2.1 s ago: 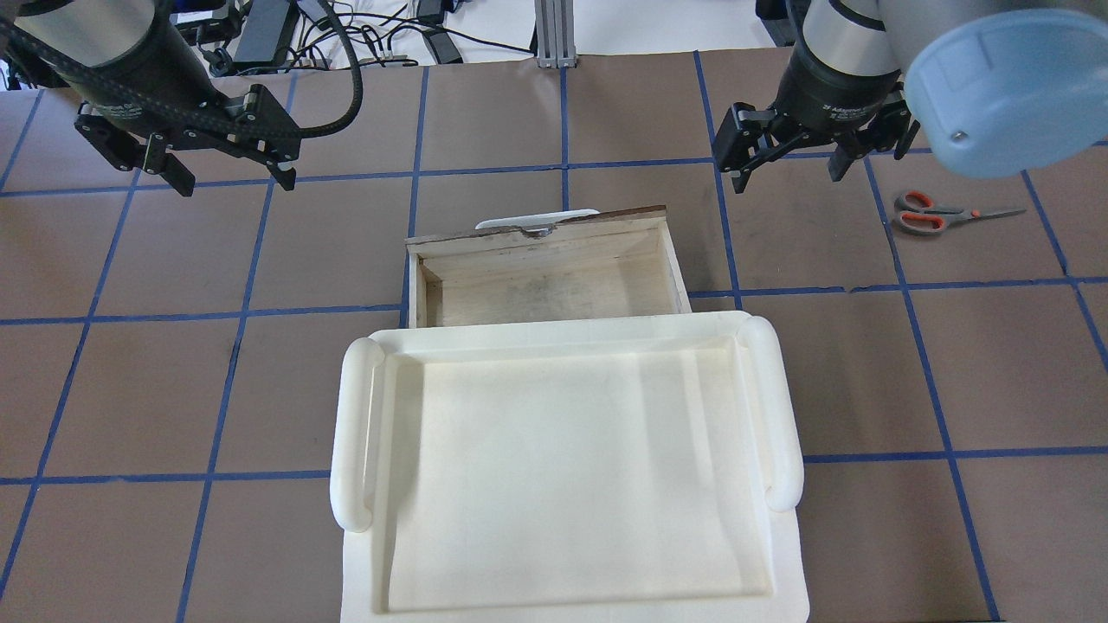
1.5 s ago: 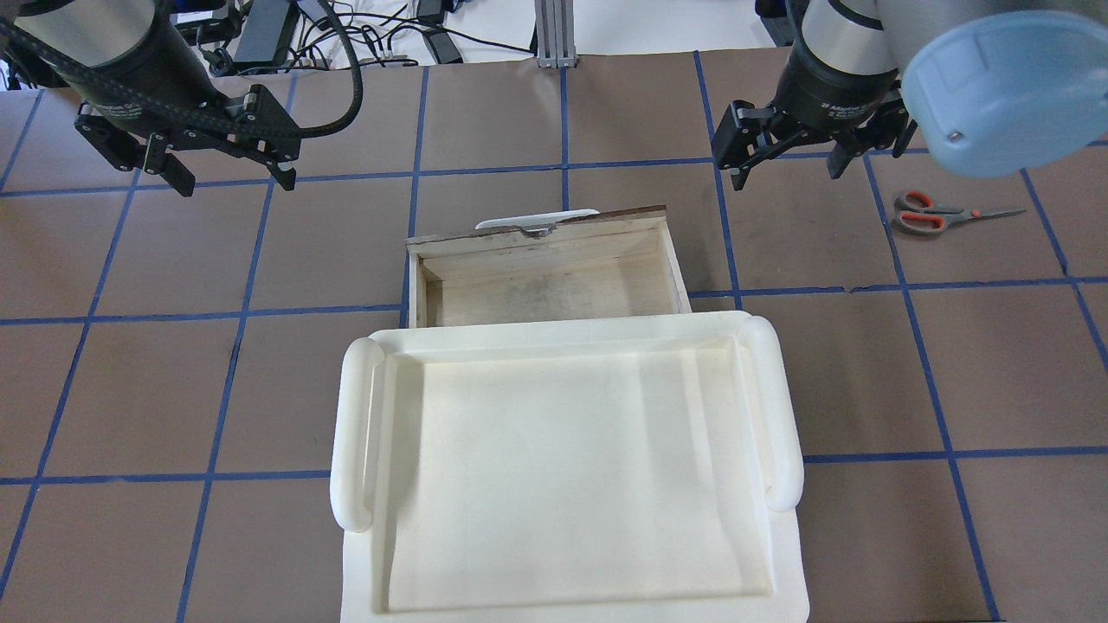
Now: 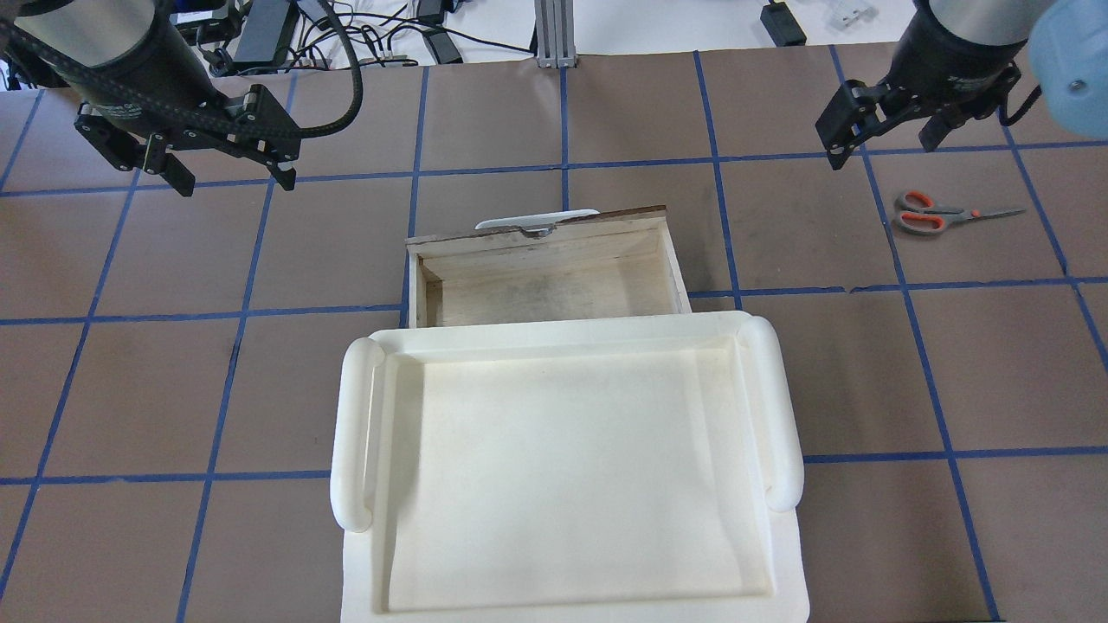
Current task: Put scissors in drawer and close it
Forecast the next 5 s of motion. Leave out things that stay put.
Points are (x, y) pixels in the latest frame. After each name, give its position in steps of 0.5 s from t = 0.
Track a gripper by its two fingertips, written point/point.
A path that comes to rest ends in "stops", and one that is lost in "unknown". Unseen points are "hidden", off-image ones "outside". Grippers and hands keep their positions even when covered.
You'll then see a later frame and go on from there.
right gripper: (836, 166)/(928, 147) (934, 175)/(1000, 125) (992, 194)/(994, 76) (997, 201)/(994, 105) (1001, 208)/(994, 133) (1001, 216)/(988, 156) (991, 224)/(969, 169) (982, 232)/(958, 179) (975, 239)/(950, 188) (972, 242)/(946, 192) (966, 234)/(945, 193)

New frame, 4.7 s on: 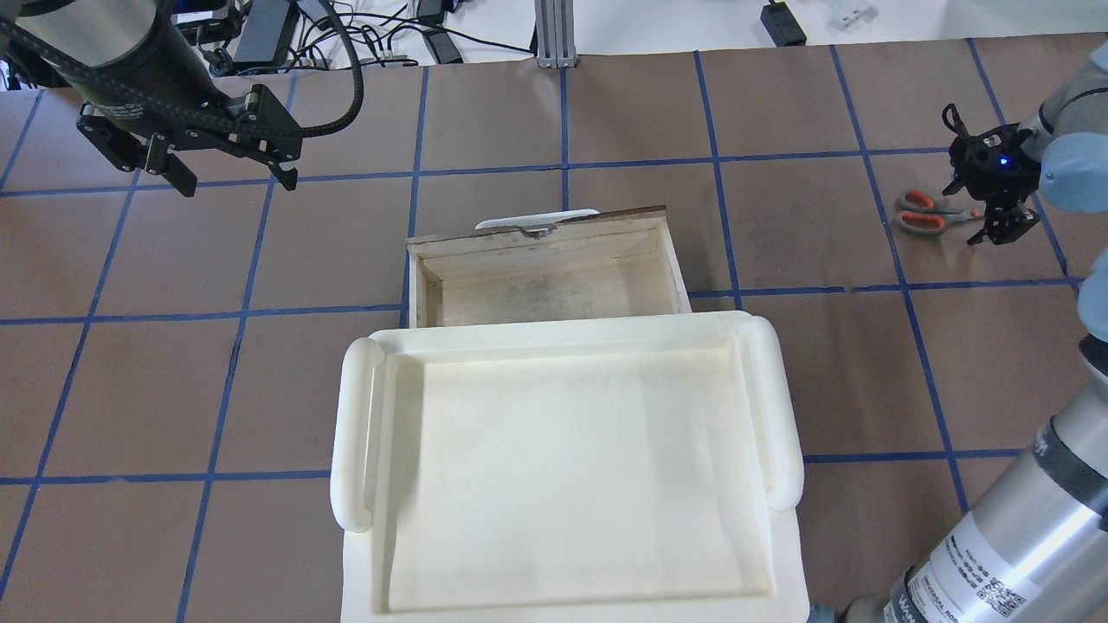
orange and grey scissors: (947, 215) (945, 211) (944, 207) (939, 174) (890, 151) (754, 154) (662, 202) (570, 249) (547, 278) (538, 304) (537, 306)
right gripper: (971, 242)/(945, 192) (963, 229)/(945, 194) (955, 216)/(945, 195) (949, 181)/(939, 164) (905, 158)/(895, 139) (772, 167)/(765, 144) (684, 213)/(677, 191) (597, 259)/(590, 238) (570, 287)/(562, 267) (554, 311)/(545, 292) (584, 284)/(573, 241)

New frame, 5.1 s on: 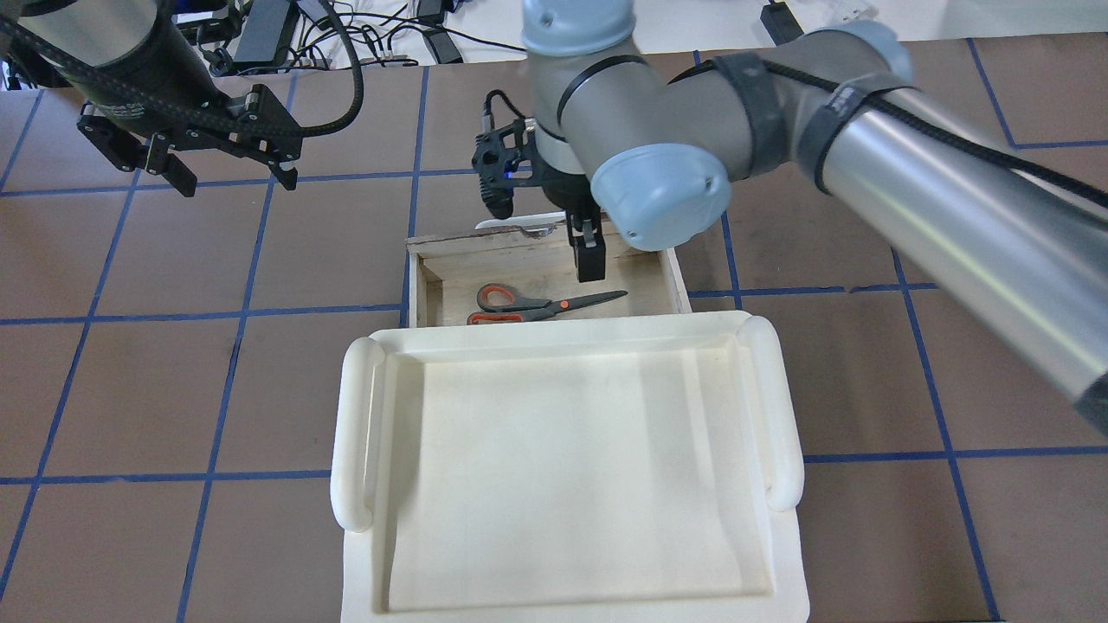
left gripper: (189, 192)/(291, 187) (204, 173)/(306, 167) (303, 106)/(392, 107) (377, 106)/(457, 110) (416, 133)/(489, 128) (443, 160)/(513, 152) (469, 184)/(537, 177) (481, 198)/(548, 191) (483, 208)/(552, 201) (485, 219)/(555, 212) (486, 226)/(558, 218)
right gripper: (590, 279)/(578, 230) (651, 221)/(658, 173) (698, 169)/(776, 136) (745, 170)/(833, 147) (777, 167)/(873, 150) (787, 161)/(887, 145) (787, 157)/(890, 143) (786, 167)/(889, 153) (777, 180)/(879, 164) (766, 193)/(868, 174) (765, 196)/(867, 176)

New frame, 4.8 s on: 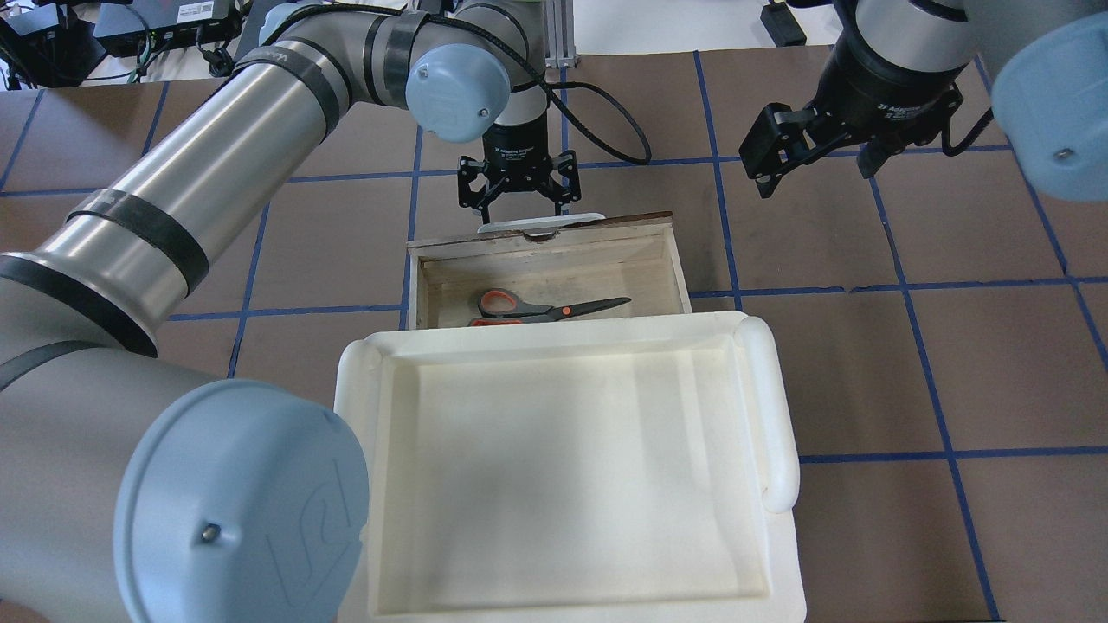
orange and grey scissors: (538, 311) (538, 319) (538, 323) (540, 342) (540, 343) (540, 344) hidden hidden hidden hidden hidden
wooden drawer with white handle: (547, 287) (547, 293) (547, 299) (552, 320) (552, 320) (552, 322) (554, 333) (554, 351) (554, 358) hidden hidden
left gripper: (487, 223)/(559, 216) (484, 229)/(557, 220) (483, 233)/(557, 225) (478, 244)/(554, 242) (485, 236)/(560, 234) (498, 251)/(573, 250) (495, 261)/(571, 257) (488, 279)/(566, 276) (486, 286)/(564, 282) (483, 298)/(563, 295) (480, 311)/(561, 308)

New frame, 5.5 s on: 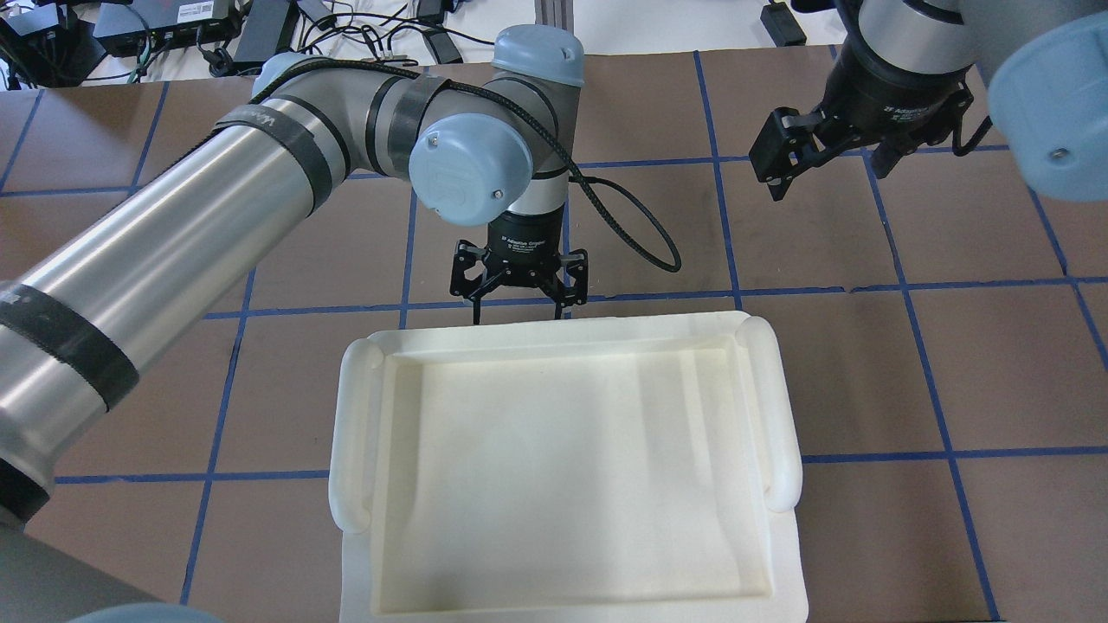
left gripper: (476, 324)/(559, 320) (476, 327)/(560, 324) (476, 331)/(561, 327) (474, 334)/(561, 330) (469, 318)/(554, 315) (432, 261)/(517, 257) (338, 218)/(434, 202) (272, 196)/(375, 174) (248, 207)/(352, 185) (223, 218)/(329, 195) (216, 223)/(321, 201)

